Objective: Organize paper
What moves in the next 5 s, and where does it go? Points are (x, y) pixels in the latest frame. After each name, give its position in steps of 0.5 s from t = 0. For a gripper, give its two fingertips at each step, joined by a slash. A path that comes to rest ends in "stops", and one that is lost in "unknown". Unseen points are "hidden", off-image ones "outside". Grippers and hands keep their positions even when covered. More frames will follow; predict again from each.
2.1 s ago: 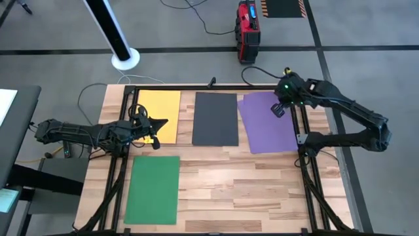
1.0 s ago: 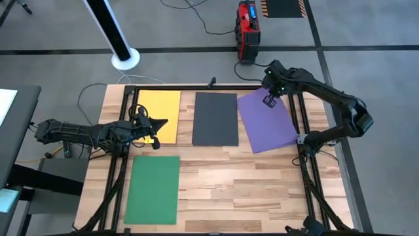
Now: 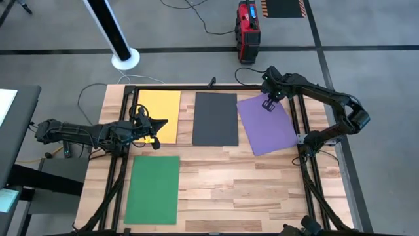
right gripper: (272, 96)/(275, 93) (273, 96)/(276, 93) (274, 96)/(276, 93) (274, 96)/(276, 92) (274, 95)/(276, 92) (270, 97)/(273, 93) (258, 105)/(261, 99) (250, 110)/(252, 105) (245, 113)/(247, 108) (245, 113)/(247, 109) (249, 106)/(251, 103)

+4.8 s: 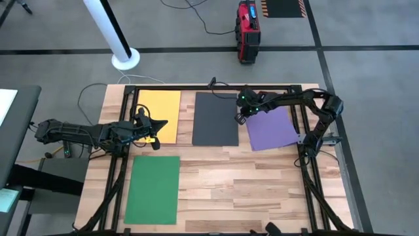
left gripper: (168, 121)/(168, 120) (168, 121)/(168, 120) (168, 121)/(168, 120) (170, 126)/(170, 125) (170, 127)/(170, 126) (170, 127)/(170, 126) (170, 127)/(170, 126) (170, 127)/(170, 126) (170, 130)/(170, 128) (168, 144)/(168, 138) (166, 155)/(166, 146)
right gripper: (247, 108)/(249, 105) (251, 103)/(253, 100) (252, 105)/(254, 101) (256, 126)/(256, 121) (258, 136)/(258, 131) (259, 137)/(259, 133) (260, 137)/(259, 133) (259, 136)/(259, 132) (259, 135)/(258, 131) (258, 137)/(257, 132) (257, 139)/(256, 132)

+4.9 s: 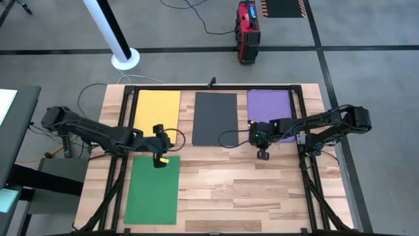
left gripper: (167, 155)/(167, 146) (163, 155)/(164, 147) (159, 155)/(161, 148) (160, 154)/(162, 147) (170, 149)/(170, 142) (172, 146)/(171, 141) (169, 140)/(168, 137) (176, 139)/(176, 136) (184, 138)/(184, 136) (181, 139)/(181, 137) (177, 138)/(177, 136)
right gripper: (257, 139)/(257, 132) (256, 140)/(256, 131) (255, 140)/(254, 131) (254, 141)/(253, 131) (252, 143)/(251, 130) (244, 144)/(242, 128) (236, 142)/(236, 126) (228, 142)/(227, 127) (220, 143)/(219, 127) (202, 144)/(201, 129) (189, 144)/(188, 131)

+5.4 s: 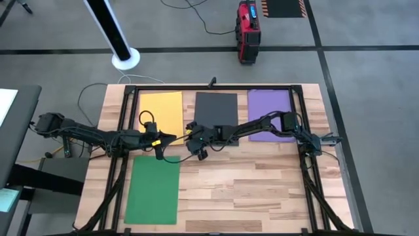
left gripper: (177, 137)/(177, 135) (176, 132)/(176, 130) stops

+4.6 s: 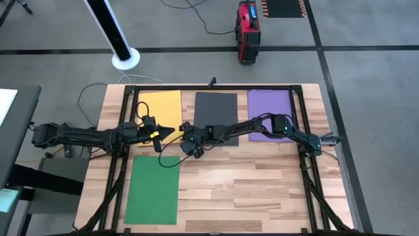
yellow paper: (160, 118) (160, 118) (164, 123) (167, 128) (176, 138) (189, 156) (206, 174) (220, 180) (228, 184) stops
right gripper: (181, 141)/(181, 139) (181, 142)/(181, 140) (185, 147)/(184, 145) (188, 152)/(187, 150) (195, 164)/(194, 162) (206, 184)/(206, 182) (222, 204)/(221, 202) (233, 213)/(232, 211) (239, 216)/(237, 213) (237, 211)/(233, 206) (234, 200)/(230, 195)

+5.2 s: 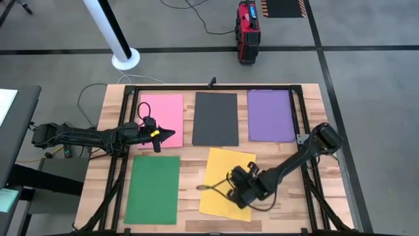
yellow paper: (228, 184) (227, 185) (236, 187) (251, 187) (264, 187) (273, 187) stops
right gripper: (233, 193)/(230, 189) (230, 185)/(228, 182) (237, 186)/(235, 184) (248, 187)/(246, 186) (257, 188)/(255, 186) (266, 189)/(264, 187) (270, 186)/(268, 184) stops

